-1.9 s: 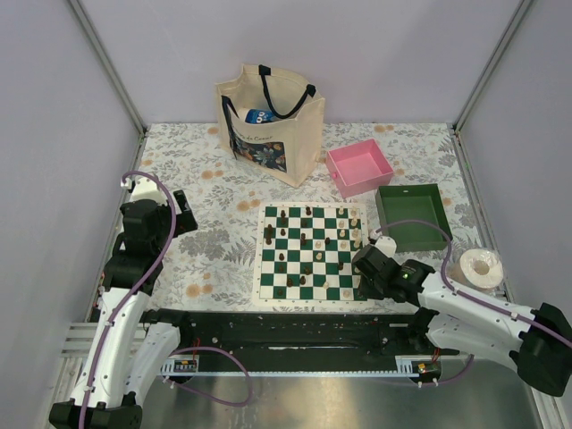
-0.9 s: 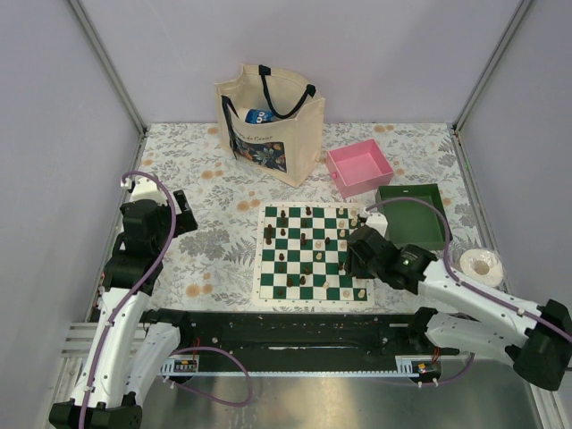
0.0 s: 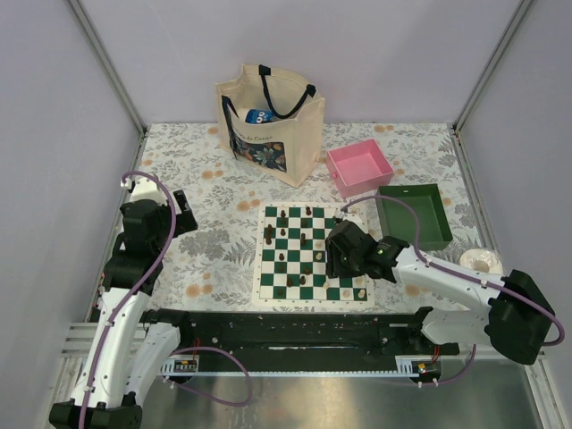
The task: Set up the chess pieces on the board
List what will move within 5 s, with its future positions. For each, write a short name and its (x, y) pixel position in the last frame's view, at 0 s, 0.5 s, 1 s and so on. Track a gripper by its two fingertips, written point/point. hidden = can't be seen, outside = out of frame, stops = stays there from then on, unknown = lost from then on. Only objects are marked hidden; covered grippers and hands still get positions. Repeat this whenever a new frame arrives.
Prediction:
robot's right gripper: (327, 272)/(339, 271) (321, 253)/(333, 252) (331, 261)/(343, 259) (334, 263)/(346, 262) (336, 263)/(344, 263) (338, 263)/(342, 263) (290, 255)/(294, 254) (261, 292)/(264, 290) (260, 292)/(264, 290) (261, 290)/(265, 288) (262, 289)/(266, 286)

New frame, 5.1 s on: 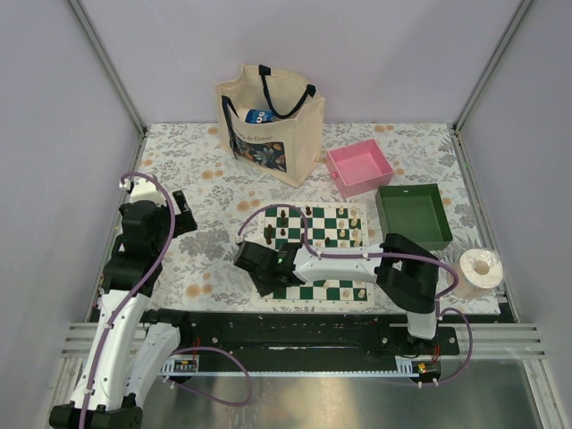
robot's right gripper: (262, 289)/(267, 285) (261, 286)/(270, 281) (297, 263)/(308, 259) (303, 271)/(314, 267) (304, 271)/(314, 267) (307, 268)/(310, 266) (295, 256)/(298, 255) (267, 269)/(269, 268) (266, 275)/(269, 274) stops

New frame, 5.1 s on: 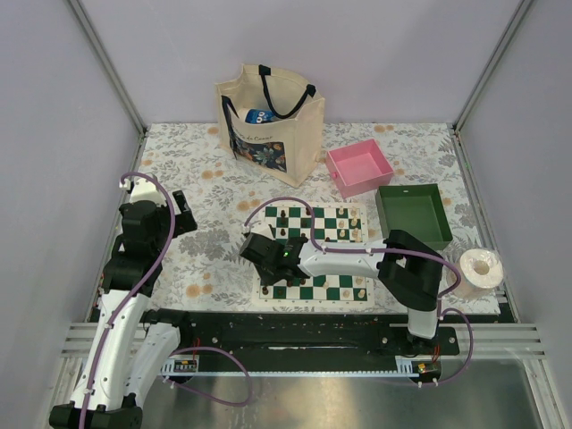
robot's right gripper: (265, 278)/(269, 276) (265, 278)/(269, 276) (265, 278)/(271, 275) (251, 271)/(259, 266) (260, 266)/(268, 261) (257, 273)/(265, 268) (258, 273)/(266, 268) (258, 273)/(266, 268) (258, 270)/(263, 267) (257, 266)/(261, 263) (253, 242)/(258, 241)

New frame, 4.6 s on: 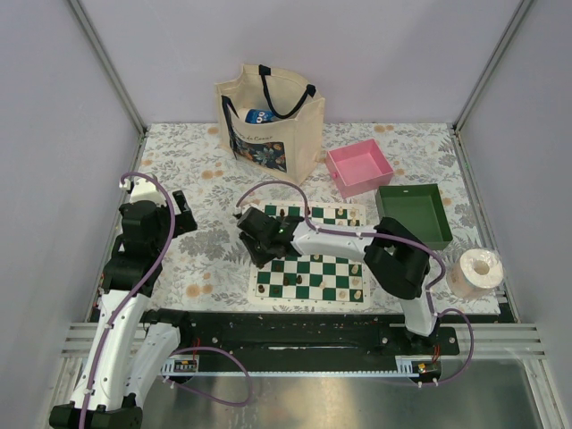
dark chess knight: hidden hidden (271, 226) hidden hidden hidden hidden hidden (277, 240) (278, 244) (278, 248)
robot's left gripper: (155, 218)/(188, 209) (178, 216)/(208, 208) (242, 222)/(259, 226) (266, 224)/(279, 230) (269, 224)/(279, 229) (270, 224)/(278, 227) (271, 225)/(274, 226) (268, 231)/(272, 233) (278, 242)/(280, 246) (280, 247)/(281, 251) (280, 249)/(282, 253)
robot's right gripper: (255, 261)/(259, 258) (258, 230)/(263, 230) (271, 214)/(276, 214) (271, 217)/(275, 217) (270, 217)/(274, 217) (268, 218)/(273, 219) (267, 219)/(273, 220) (274, 219)/(286, 219) (278, 235)/(288, 231) (278, 241)/(282, 239) (276, 242)/(280, 240)

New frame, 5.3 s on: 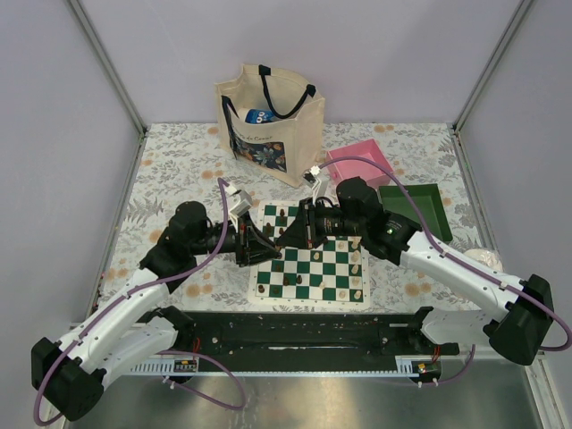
robot's left gripper: (280, 248)/(282, 253) (253, 224)/(273, 240) (162, 218)/(197, 210) (151, 225)/(186, 214) (152, 226)/(187, 214) (153, 225)/(188, 214) stops
robot's right gripper: (278, 241)/(278, 241) (280, 234)/(280, 234) (265, 249)/(265, 249) (260, 258)/(260, 258) (261, 266)/(262, 266) (263, 269)/(263, 268) (262, 270)/(262, 270) (260, 270)/(261, 269) (260, 270)/(261, 269) stops

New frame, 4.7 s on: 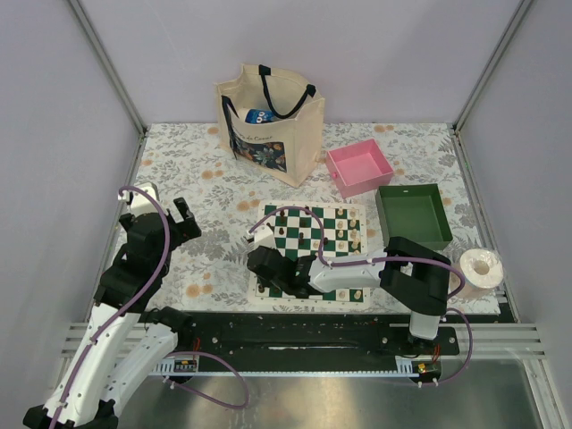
robot's right gripper: (258, 271)/(263, 268) (254, 266)/(266, 259) (264, 252)/(291, 241) (278, 241)/(308, 233) (280, 252)/(305, 244) (280, 263)/(295, 259) (278, 270)/(291, 266) (278, 276)/(290, 272) (281, 280)/(291, 276) (284, 278)/(287, 277) (281, 268)/(284, 267)

